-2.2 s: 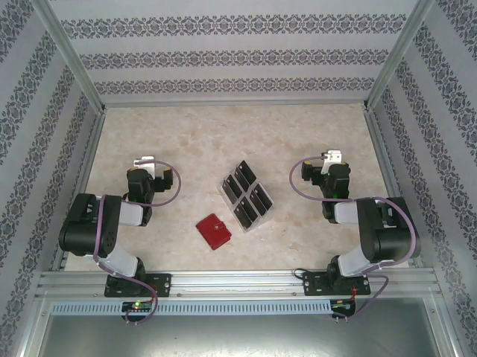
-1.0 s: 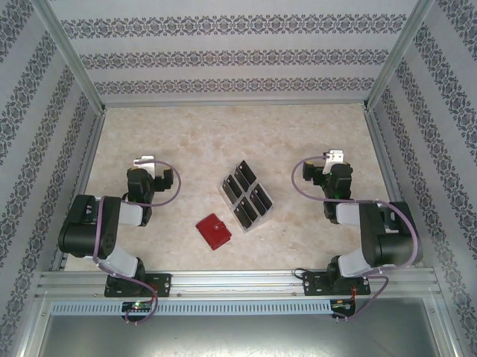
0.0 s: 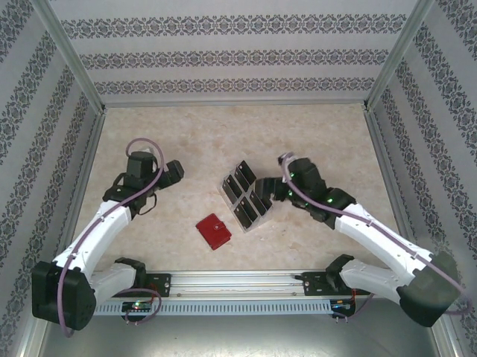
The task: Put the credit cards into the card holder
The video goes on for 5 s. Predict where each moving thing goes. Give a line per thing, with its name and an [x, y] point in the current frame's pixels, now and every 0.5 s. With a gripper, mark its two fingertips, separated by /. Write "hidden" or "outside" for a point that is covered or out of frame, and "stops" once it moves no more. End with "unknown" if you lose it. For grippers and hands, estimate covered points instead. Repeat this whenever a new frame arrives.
clear acrylic card stand: [246, 198] [246, 198] [246, 198] [246, 196] [260, 184] [280, 173] stops
black credit card: [245, 213] [245, 213] [245, 213] [244, 211] [258, 197] [273, 186] stops
black credit card: [233, 189] [233, 189] [232, 189] [232, 188] [247, 174] [270, 161] stops
black credit card: [245, 175] [245, 175] [245, 175] [244, 174] [261, 161] [286, 153] stops
black credit card: [261, 199] [261, 199] [261, 199] [260, 199] [274, 184] [291, 178] stops
robot's left gripper: [153, 178]/[177, 168] [170, 191]/[194, 183] [184, 189]/[209, 185] [192, 189]/[217, 189] [205, 180]/[230, 182] [222, 169]/[246, 174] [208, 166]/[234, 169] [160, 189]/[184, 180] [147, 200]/[169, 185] stops
robot's right gripper: [259, 183]/[279, 181] [260, 201]/[282, 197] [262, 211]/[285, 205] [261, 210]/[284, 204] [274, 197]/[297, 195] [287, 189]/[311, 191] [285, 170]/[309, 171] [225, 220]/[241, 211] [211, 232]/[221, 225] [214, 230]/[221, 224] [218, 226]/[219, 225]

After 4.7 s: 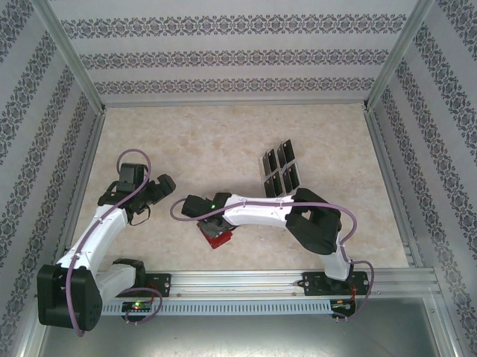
red card holder: [215, 231] [216, 229] [223, 214] [221, 216] [221, 216] [232, 214] [235, 210] [235, 207] [232, 203] stops
robot's left gripper: [149, 200]/[170, 185] [150, 200]/[171, 186] [165, 204]/[185, 190] [186, 204]/[209, 196] [185, 206]/[210, 201] [186, 210]/[210, 207] [186, 210]/[211, 206] [196, 199]/[217, 190] [212, 193]/[226, 182] [219, 193]/[227, 184] [225, 188]/[225, 188]
robot's right gripper: [215, 228]/[221, 224] [219, 225]/[220, 224] [226, 211]/[226, 210] [224, 213]/[225, 213] [225, 213]/[225, 213] [229, 212]/[230, 212] [241, 211]/[241, 211] [239, 205]/[240, 205] [236, 200]/[236, 200] stops

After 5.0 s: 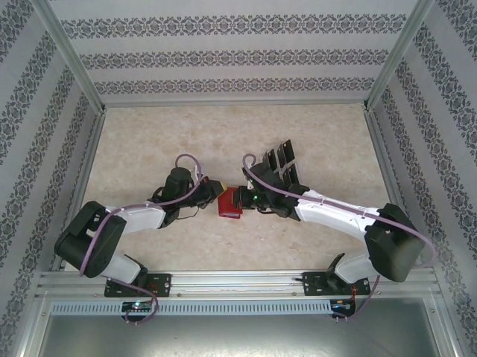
red card holder: [230, 202] [225, 199] [223, 197] [222, 196] [222, 196] [216, 197] [236, 193] [224, 193] [206, 193] [197, 206] [205, 210]
robot's left gripper: [225, 188]/[225, 188] [218, 184]/[219, 184] [219, 181]/[220, 181] [219, 180]/[219, 180] [219, 180]/[219, 179] [206, 183]/[212, 180] [186, 188]/[202, 182] [180, 195]/[197, 188] [175, 199]/[191, 189] [171, 197]/[190, 186] [172, 202]/[193, 192]
robot's right gripper: [234, 198]/[234, 198] [249, 195]/[250, 196] [241, 194]/[256, 198] [238, 196]/[248, 199] [238, 196]/[238, 196] [235, 195]/[235, 196] [228, 183]/[229, 183] [216, 181]/[216, 181] [208, 176]/[208, 176] [206, 187]/[206, 187] [241, 207]/[241, 207]

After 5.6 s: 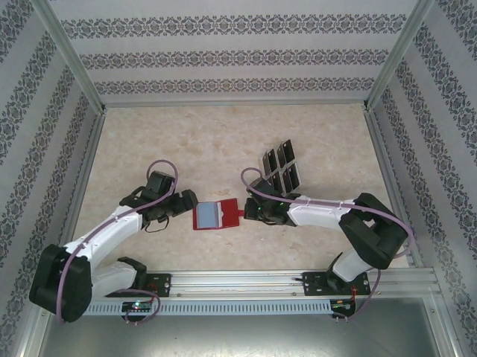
red card holder: [217, 214] [218, 214] [218, 214] [218, 214] [220, 214] [225, 212] [227, 212] [229, 211] [227, 211] [218, 213] [218, 212]
robot's left gripper: [173, 210]/[193, 201] [188, 207]/[206, 198] [195, 207]/[213, 199] [193, 206]/[211, 198] [197, 206]/[215, 198] [211, 197]/[226, 189] [221, 193]/[236, 185] [207, 192]/[225, 184] [182, 198]/[200, 188] [162, 202]/[179, 188] [164, 206]/[182, 192]
robot's right gripper: [248, 210]/[249, 210] [249, 211]/[250, 212] [249, 212]/[250, 212] [249, 212]/[250, 212] [249, 212]/[249, 212] [247, 212]/[248, 212] [245, 207]/[254, 208] [241, 204]/[250, 205] [214, 205]/[224, 206] [196, 210]/[212, 211] [194, 209]/[212, 210]

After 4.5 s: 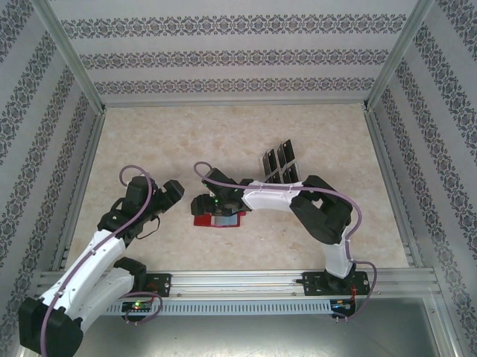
robot's left gripper: [162, 202]/[179, 188] [164, 206]/[182, 192] [175, 191]/[195, 180] [180, 203]/[203, 198] [177, 205]/[201, 201] [177, 206]/[200, 202] [177, 206]/[200, 202] [167, 202]/[190, 194] [161, 202]/[183, 191] [168, 200]/[189, 190] [183, 203]/[207, 200]
robot's right gripper: [196, 211]/[212, 211] [194, 209]/[212, 210] [214, 201]/[231, 203] [226, 208]/[239, 209] [226, 215]/[237, 216] [226, 219]/[235, 220] [223, 218]/[232, 219] [212, 210]/[222, 211] [190, 215]/[203, 215] [198, 206]/[211, 205] [224, 211]/[233, 212]

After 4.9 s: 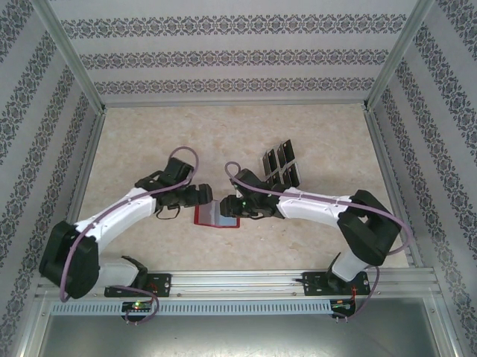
black credit card: [273, 185] [273, 185] hidden [273, 185] [273, 185] [273, 185] [273, 185] [273, 185] [273, 184] [273, 182] [270, 175]
robot's left gripper: [184, 200]/[207, 196] [175, 209]/[200, 208] [177, 207]/[203, 204] [181, 194]/[207, 189] stops
robot's right gripper: [223, 210]/[231, 210] [235, 212]/[243, 213] [232, 189]/[242, 190] [260, 178]/[271, 177] [268, 188]/[276, 186] [269, 191]/[276, 189] [270, 190]/[274, 190] [268, 192]/[273, 191] [269, 190]/[274, 189] [270, 189]/[274, 188] [269, 184]/[270, 184]

